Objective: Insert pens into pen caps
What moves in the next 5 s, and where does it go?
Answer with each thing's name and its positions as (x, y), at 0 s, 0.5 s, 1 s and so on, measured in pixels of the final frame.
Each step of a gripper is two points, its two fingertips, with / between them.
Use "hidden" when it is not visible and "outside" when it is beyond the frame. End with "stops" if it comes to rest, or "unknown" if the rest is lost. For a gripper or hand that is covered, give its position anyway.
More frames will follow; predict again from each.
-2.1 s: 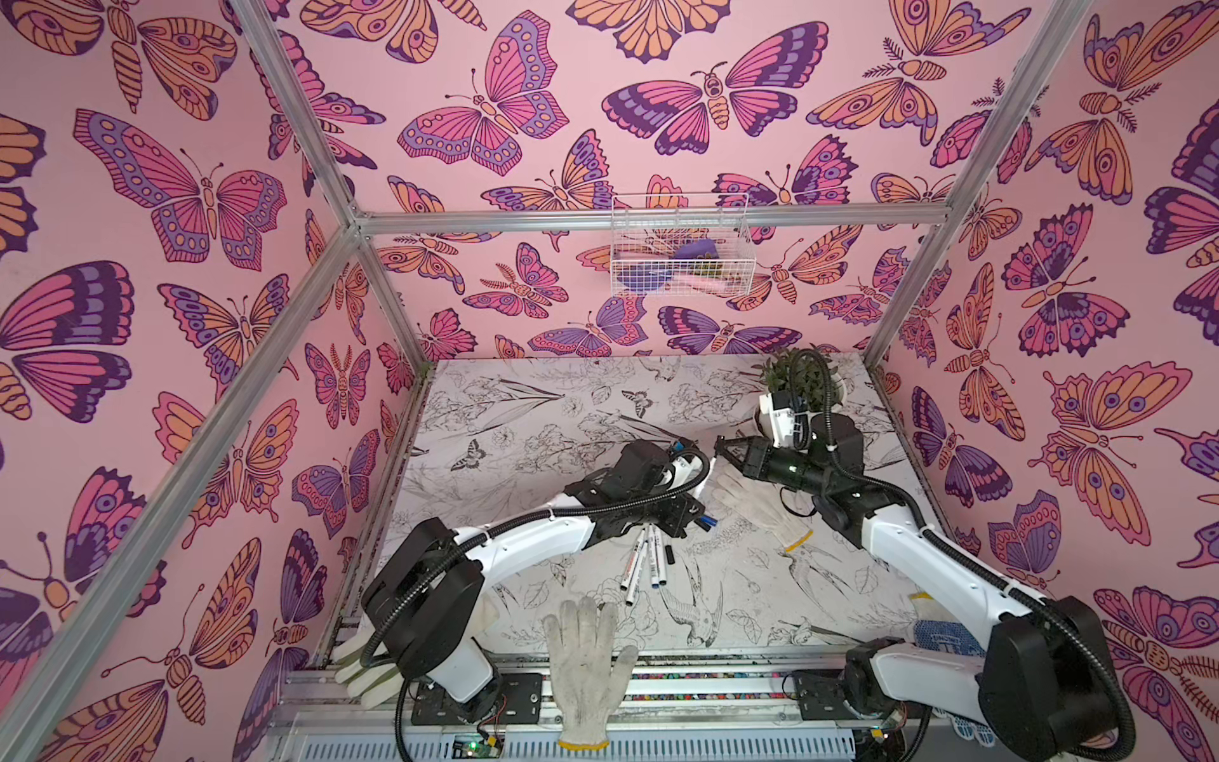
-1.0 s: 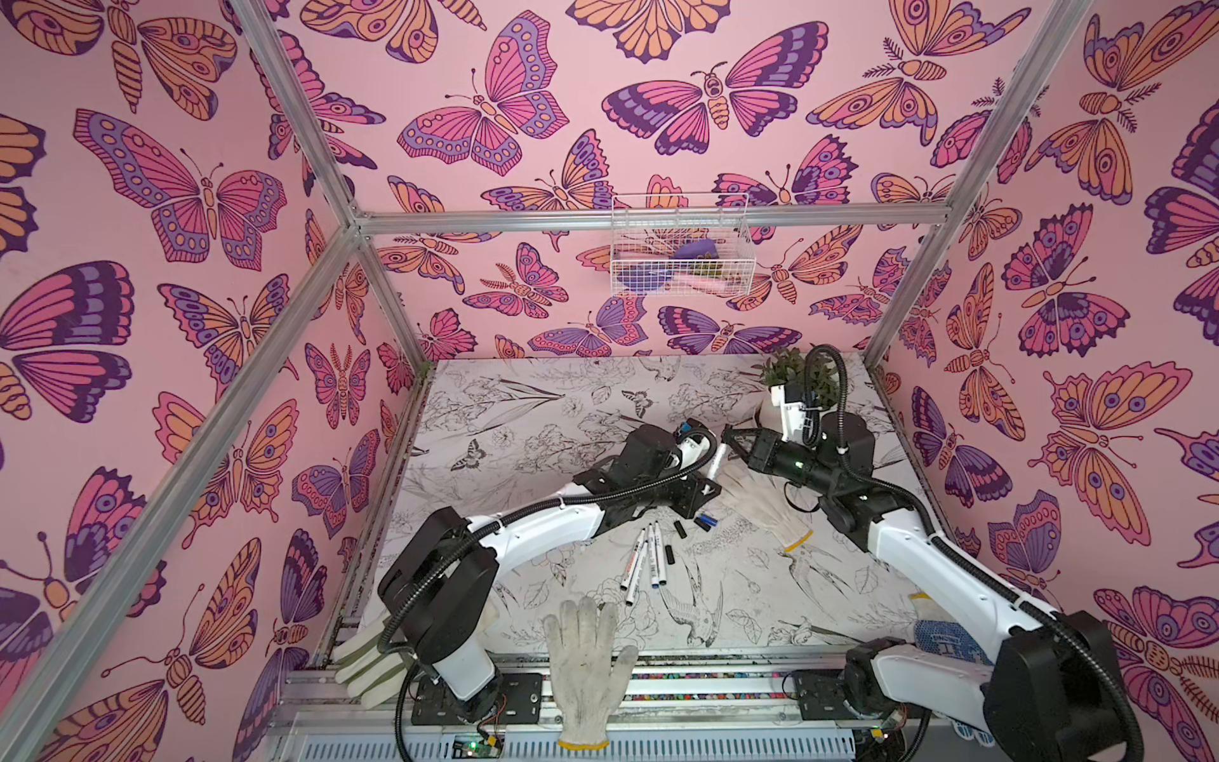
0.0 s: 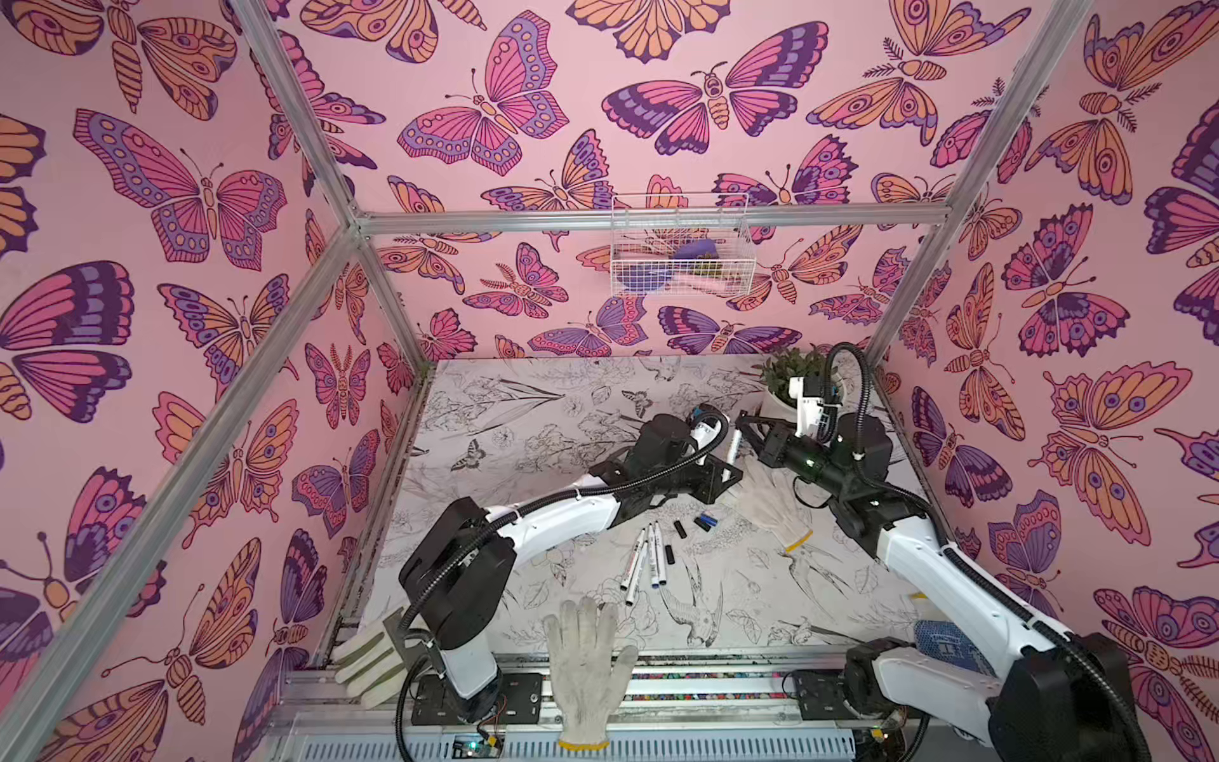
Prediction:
white pen with black tip: (731, 455) (733, 455) (732, 458) (731, 460) (730, 461) (728, 466) (720, 476) (726, 476) (733, 475) (694, 468) hidden
black pen cap: (741, 419) (743, 421) (742, 425) (740, 428) (739, 430) (740, 431) (734, 438) (740, 441) (748, 442) (706, 434) hidden
left gripper: (726, 469)/(739, 472) (728, 469)/(741, 473) (726, 470)/(740, 474) (725, 471)/(738, 474) (724, 471)/(736, 475) (722, 475)/(736, 481) (715, 482)/(728, 488) (720, 482)/(734, 488) (725, 482)/(740, 488) (688, 477)/(701, 483) (649, 488)/(666, 492)
right gripper: (743, 415)/(741, 423) (745, 417)/(743, 425) (742, 420)/(740, 427) (740, 422)/(738, 429) (739, 423)/(738, 431) (741, 426)/(739, 434) (736, 434)/(734, 442) (741, 435)/(739, 443) (748, 436)/(742, 447) (777, 426)/(782, 454) (778, 441)/(787, 470)

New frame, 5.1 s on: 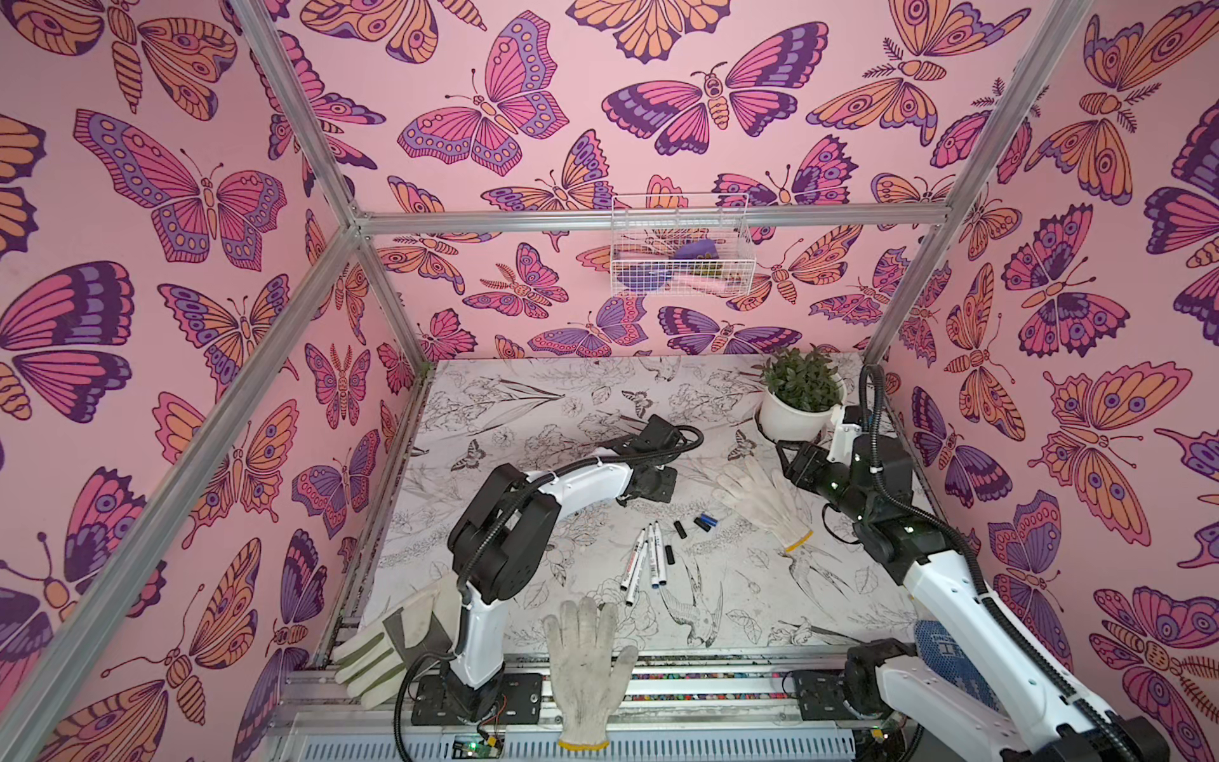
white marker pen: (634, 558) (634, 558) (634, 558) (634, 558) (634, 558) hidden hidden hidden (694, 481) (720, 471) (724, 469)
left gripper: (644, 490)/(661, 493) (638, 490)/(659, 495) (621, 533)/(644, 537) (617, 558)/(640, 561) (618, 569)/(640, 573) (618, 575)/(634, 578) (622, 569)/(631, 573) (639, 545)/(650, 549) (683, 505)/(695, 509) (707, 485)/(718, 491) (712, 484)/(724, 490)
right gripper: (777, 444)/(787, 472) (774, 445)/(784, 474) (769, 449)/(779, 477) (768, 450)/(777, 478) (768, 450)/(777, 478) (768, 450)/(777, 478) (768, 450)/(777, 478) (750, 454)/(760, 478) (719, 462)/(725, 477) (726, 458)/(726, 473) (733, 455)/(731, 469)

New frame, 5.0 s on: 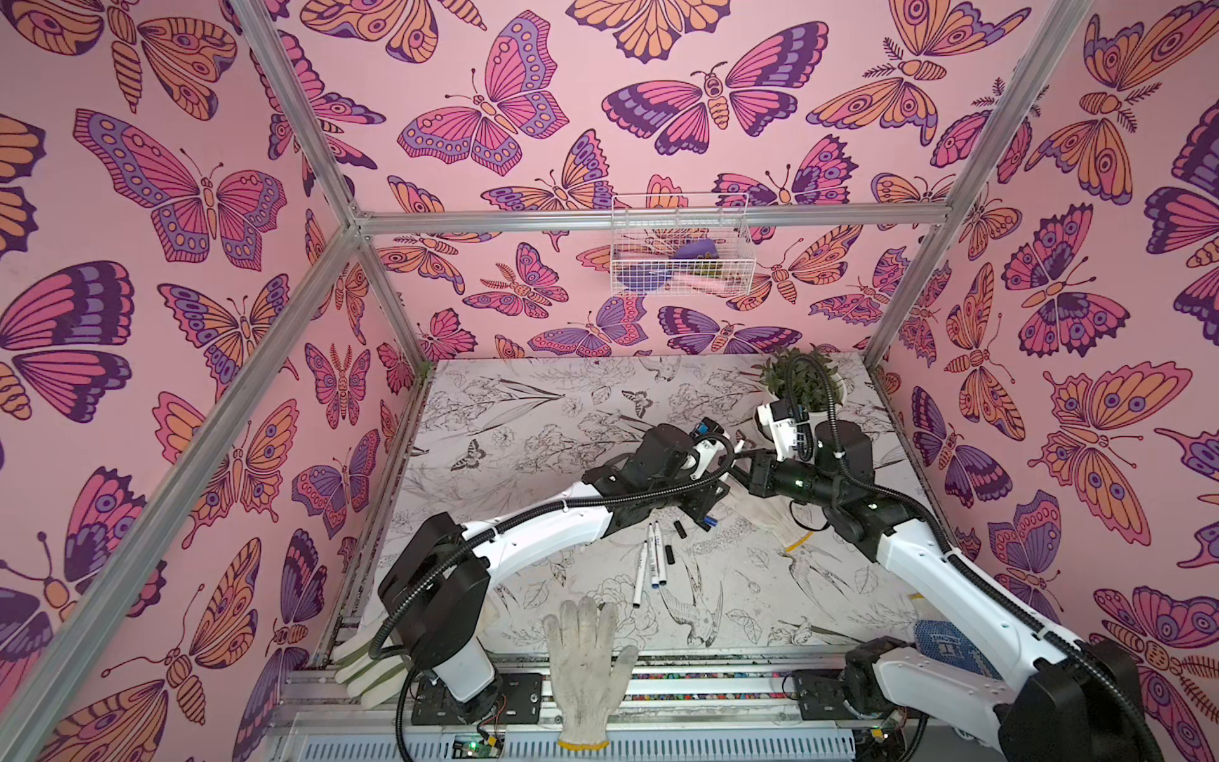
white marker pen: (724, 469) (684, 469) (650, 468) (634, 467) (634, 467) (633, 468) (641, 470) (668, 474) (692, 478) stops
dark pen cap: (701, 524) (701, 524) (701, 524) hidden hidden hidden hidden hidden (710, 435) stops
left gripper: (712, 484)/(724, 490) (678, 487)/(689, 491) (648, 489)/(659, 491) (630, 488)/(642, 490) (630, 488)/(642, 490) (629, 489)/(641, 491) (637, 491)/(649, 493) (662, 494)/(675, 497) (684, 497)/(697, 501) stops
right gripper: (733, 455)/(731, 469) (726, 458)/(729, 472) (713, 476)/(723, 490) (693, 528)/(709, 537) (693, 523)/(707, 533) (693, 523)/(705, 531) (696, 510)/(704, 517) (705, 467)/(707, 475) (712, 431)/(710, 438) stops

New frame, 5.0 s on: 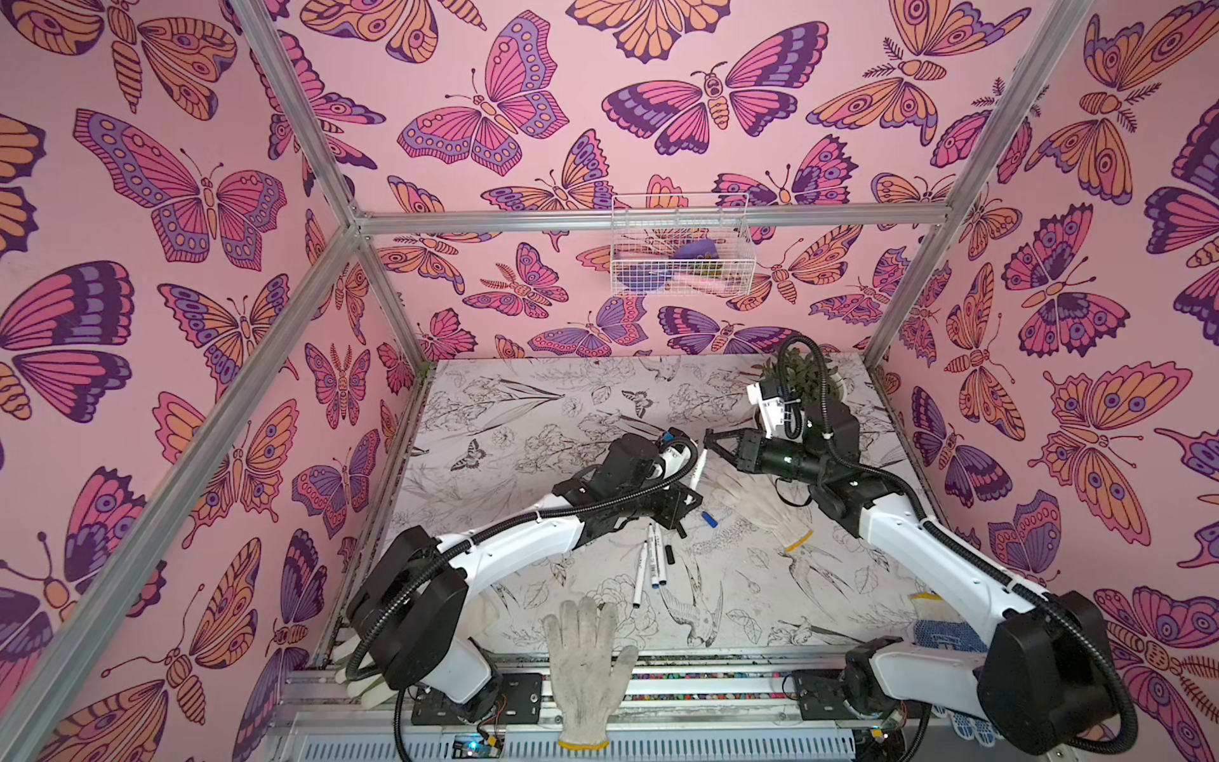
left gripper: (686, 495)/(699, 499) (686, 495)/(699, 499) (687, 497)/(700, 500) (688, 497)/(701, 501) (688, 497)/(701, 501) (688, 496)/(702, 500) (695, 490)/(709, 493) (706, 479)/(719, 483) stops

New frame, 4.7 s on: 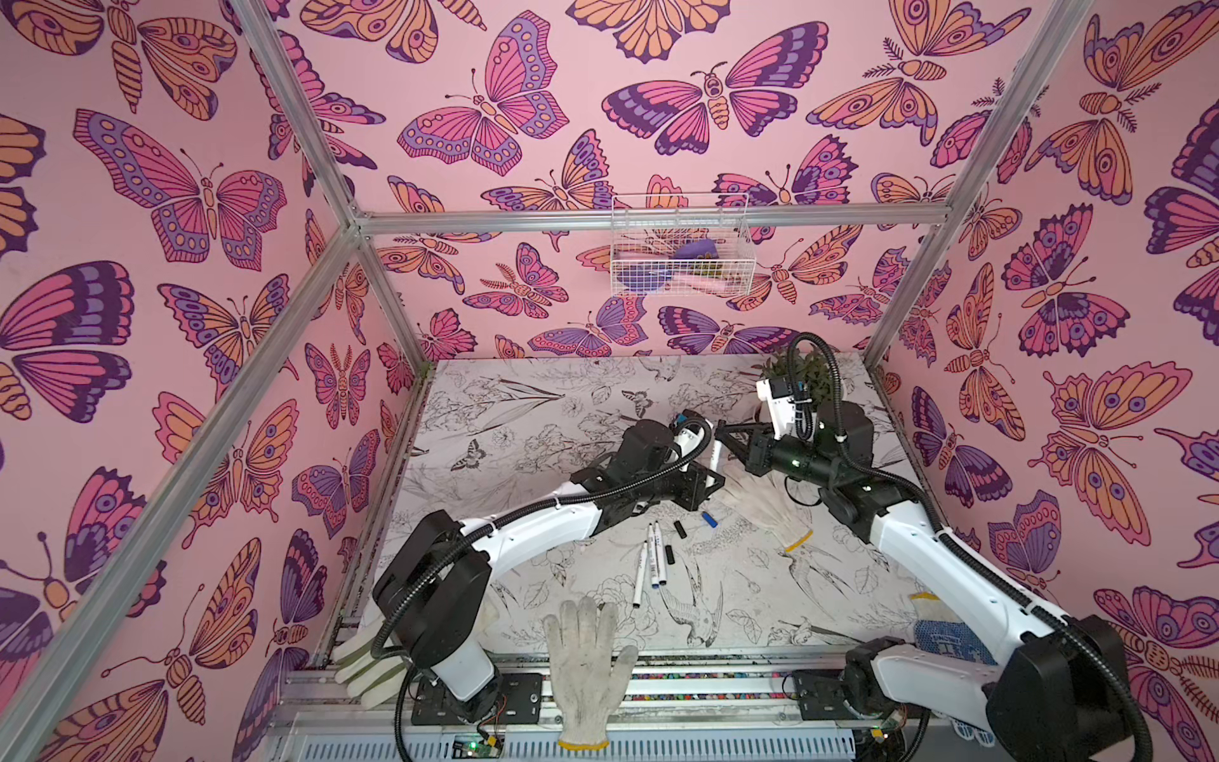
white marker pen: (712, 467) (705, 470) (704, 471) (711, 471) (718, 461) (696, 460) hidden (682, 491) (700, 498) stops
dark pen cap: (720, 431) (709, 437) (712, 437) (722, 436) (726, 427) (702, 427) hidden (693, 469) (710, 476) stops
left gripper: (707, 478)/(720, 482) (699, 481)/(712, 485) (698, 482)/(712, 486) (705, 480)/(719, 486) (712, 472)/(725, 477) (690, 471)/(703, 475) (665, 480)/(678, 484) (652, 485)/(674, 489) (639, 530)/(662, 535) (629, 570)/(650, 574) (624, 583)/(635, 587)
right gripper: (722, 427)/(720, 434) (711, 433)/(711, 440) (713, 433)/(712, 441) (724, 432)/(722, 440) (722, 439)/(724, 449) (747, 441)/(758, 465) (767, 442)/(777, 472) stops

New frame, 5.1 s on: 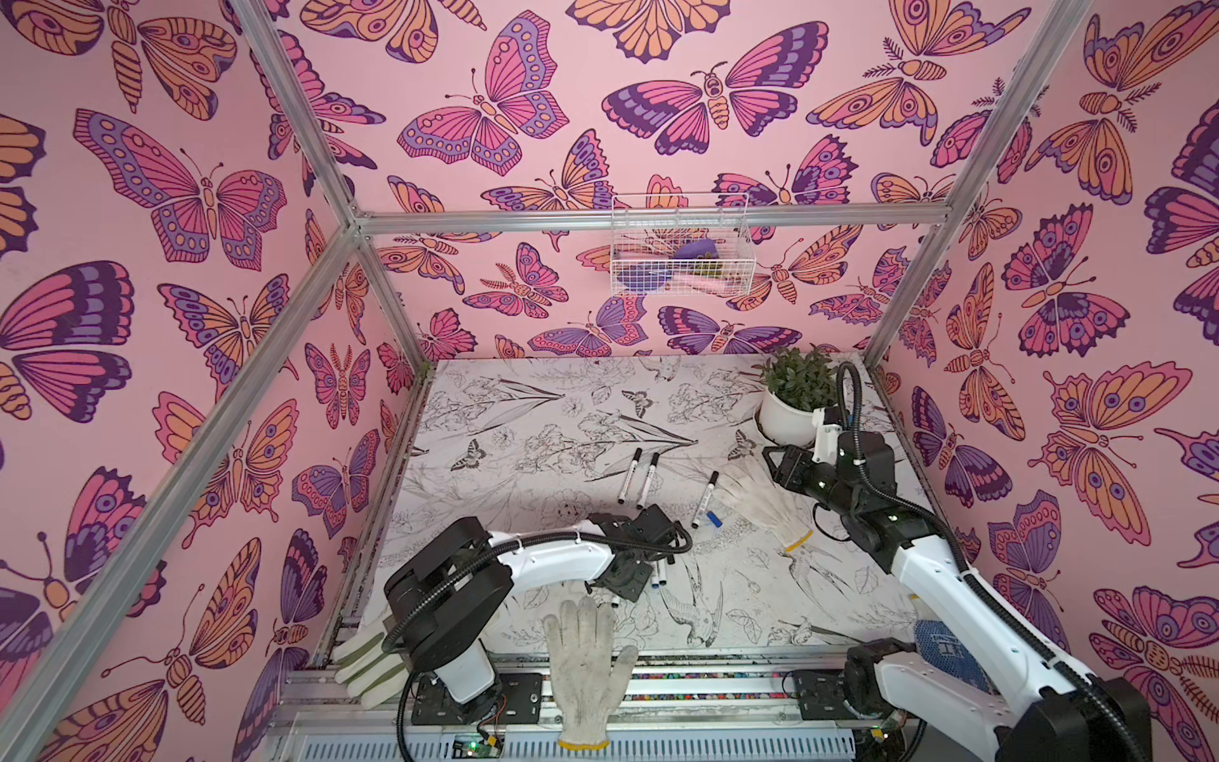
white marker pen: (630, 575) (627, 551) (689, 455) (713, 471) (716, 472) (715, 473) (691, 475) (656, 473) hidden hidden hidden
left gripper: (623, 585)/(632, 589) (621, 556)/(631, 560) (685, 471)/(697, 475) (705, 480)/(718, 486) (710, 482)/(723, 487) (709, 483)/(722, 488) (690, 486)/(703, 491) (656, 491)/(668, 494) (631, 492)/(643, 494) (621, 490)/(633, 492) (615, 493)/(627, 495)
right gripper: (764, 450)/(773, 478) (761, 451)/(770, 478) (715, 468)/(722, 481) (720, 459)/(722, 472) (727, 454)/(727, 467) (730, 449)/(729, 462) (721, 453)/(728, 470) (704, 486)/(714, 501) (683, 527)/(694, 538) (666, 554)/(679, 562) (665, 554)/(674, 560)

